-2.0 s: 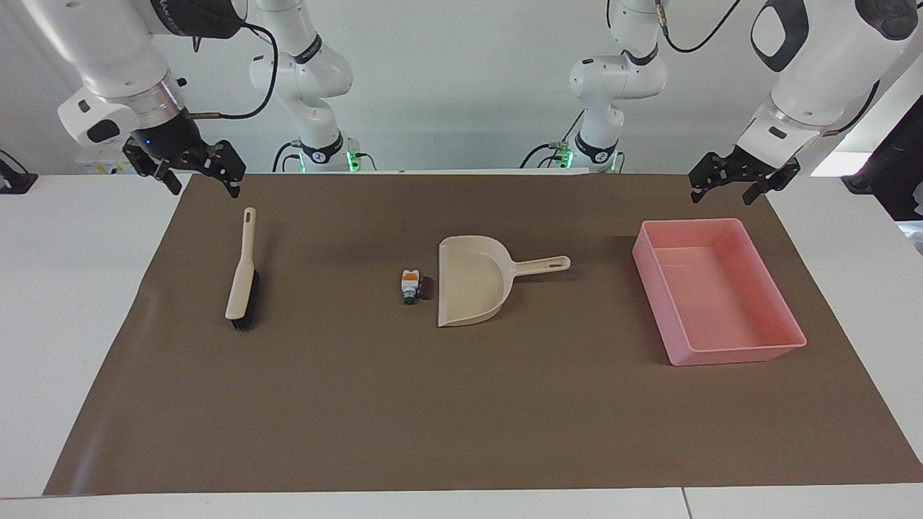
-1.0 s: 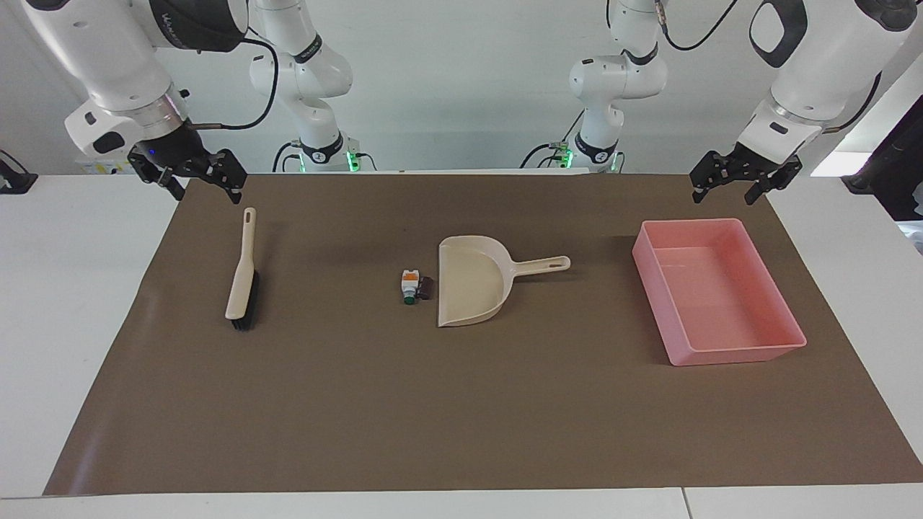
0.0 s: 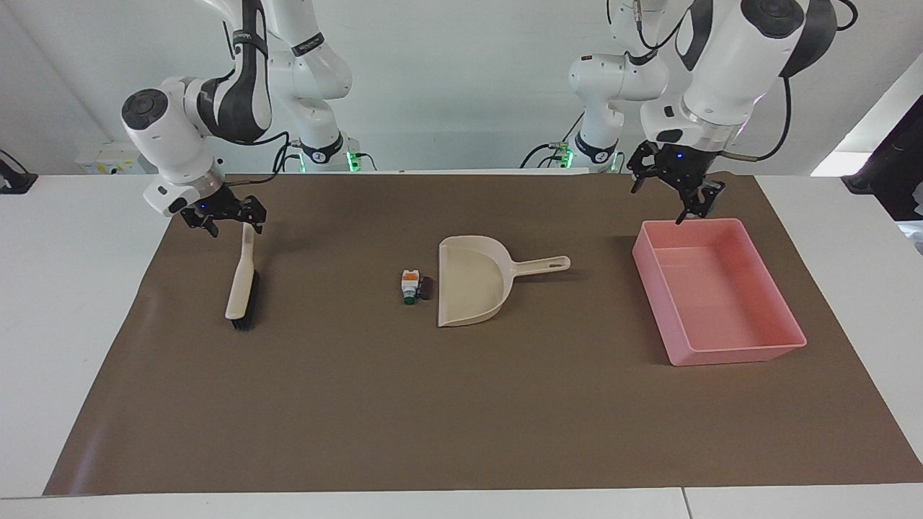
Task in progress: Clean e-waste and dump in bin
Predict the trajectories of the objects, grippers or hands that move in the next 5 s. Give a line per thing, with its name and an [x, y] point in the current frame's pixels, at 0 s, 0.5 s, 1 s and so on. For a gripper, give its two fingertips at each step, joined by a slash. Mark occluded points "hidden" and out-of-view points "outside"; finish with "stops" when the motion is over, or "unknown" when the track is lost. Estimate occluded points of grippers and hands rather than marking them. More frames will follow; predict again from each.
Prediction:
beige hand brush: [242, 278] [242, 278] [242, 278] [243, 278] [252, 278] [270, 278] [325, 270] [350, 265] [374, 271] [389, 268] [414, 265]
white, orange and green push-button switch: [410, 287] [410, 287] [410, 287] [410, 287] [410, 287] [410, 287] [410, 287] [410, 287] [410, 287] [410, 287] [431, 283]
small black electronic component: [425, 288] [425, 288] [425, 288] [425, 288] [425, 288] [425, 288] [425, 288] [425, 288] [425, 288] [425, 288] [447, 290]
robot's left gripper: [642, 190]/[684, 218] [576, 200]/[599, 233] [535, 225]/[548, 258] [530, 239]/[543, 270] [522, 246]/[533, 276] [515, 251]/[528, 280] [519, 263]/[524, 274] [526, 263]/[531, 274] [536, 263]/[540, 273] stops
robot's right gripper: [216, 234]/[257, 231] [228, 238]/[266, 235] [235, 239]/[265, 236] [245, 239]/[256, 238] [243, 239]/[254, 238] [275, 233]/[286, 232] [324, 226]/[335, 226] [350, 225]/[360, 225] [366, 233]/[376, 232] [375, 229]/[385, 228] [398, 228]/[407, 226]

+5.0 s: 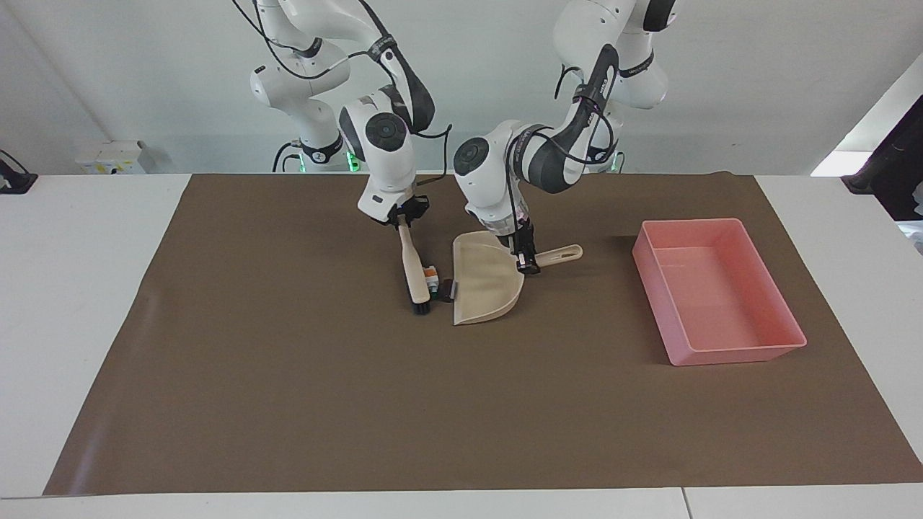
beige hand brush: [414, 265] [454, 255] [469, 250] [457, 242] [415, 243] [306, 266] [251, 282] [231, 287] [229, 287] [234, 288] [236, 288]
beige dustpan: [493, 275] [493, 275] [492, 276] [491, 278] [501, 279] [531, 270] [606, 254] [684, 249] [742, 249] [755, 254] [741, 255]
white, orange and green push-button switch: [431, 283] [473, 272] [488, 267] [486, 270] [495, 270] [523, 261] [594, 243] [671, 237] [729, 238] [740, 243] [715, 251]
small black electronic component: [447, 290] [486, 291] [503, 293] [503, 296] [507, 297] [548, 292] [625, 276] [708, 267] [767, 266] [760, 270] hidden
robot's left gripper: [535, 260]/[536, 272] [535, 261]/[536, 272] [533, 263]/[535, 274] [533, 267]/[535, 278] [541, 268]/[543, 280] [573, 261]/[577, 272] [651, 240]/[657, 252] [738, 229]/[747, 241] [797, 224]/[808, 236] [812, 230]/[820, 242] [797, 227]/[803, 240]
robot's right gripper: [398, 228]/[407, 226] [448, 217]/[457, 213] [452, 213]/[461, 210] [437, 203]/[447, 200] [400, 201]/[410, 198] [295, 219]/[307, 219] [241, 240]/[252, 239] [239, 243]/[250, 242] [233, 244]/[244, 244] [237, 246]/[248, 245] [240, 247]/[251, 246]

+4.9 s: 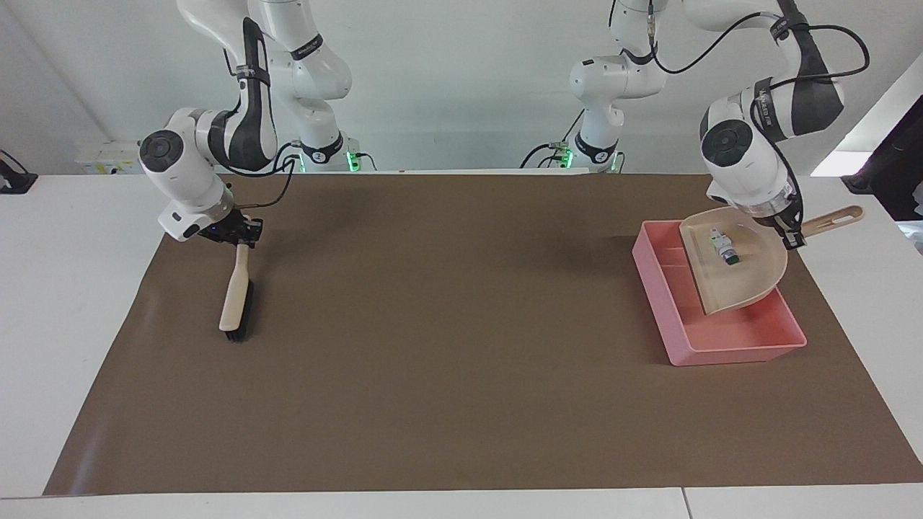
beige dustpan: [740, 257] [742, 246] [730, 235] [646, 245] [560, 260] [505, 276] [504, 283] [519, 288] [526, 292] stops
white, orange and green push-button switch: [724, 247] [673, 273] [697, 285] stops
robot's left gripper: [798, 229]/[805, 242] [803, 208]/[811, 221] [788, 197]/[795, 211] [700, 222]/[704, 235] [601, 243]/[604, 255] [542, 259]/[544, 271] [547, 266]/[550, 278] [563, 271]/[566, 283] [571, 278]/[574, 290] [567, 269]/[579, 296] [578, 252]/[607, 276]
robot's right gripper: [240, 247]/[250, 246] [240, 247]/[251, 247] [232, 246]/[258, 245] [213, 245]/[255, 243] [194, 219]/[245, 221] [164, 188]/[218, 194] [167, 190]/[221, 197] [173, 187]/[226, 193] [180, 182]/[234, 186] stops

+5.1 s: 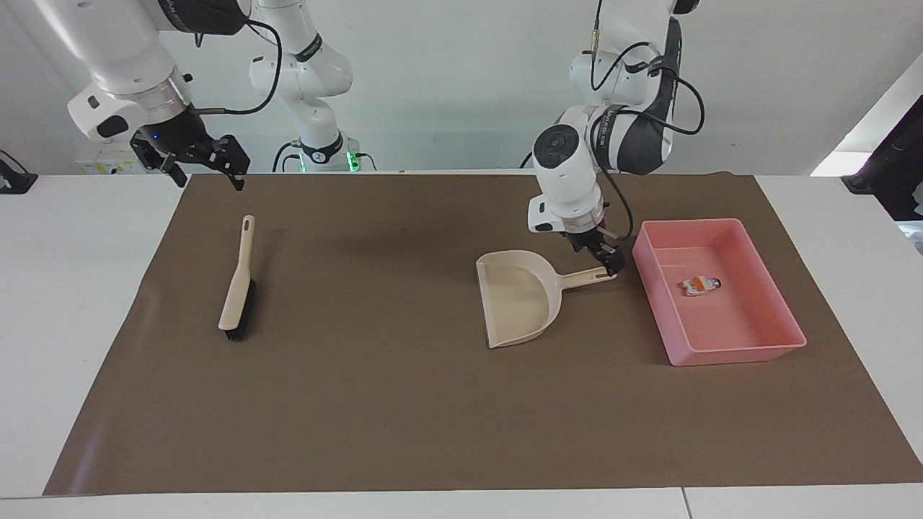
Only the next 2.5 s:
robot's left gripper: [581, 250]/[613, 272] [631, 232]/[675, 244] [684, 222]/[733, 221] [707, 198]/[756, 197] stops

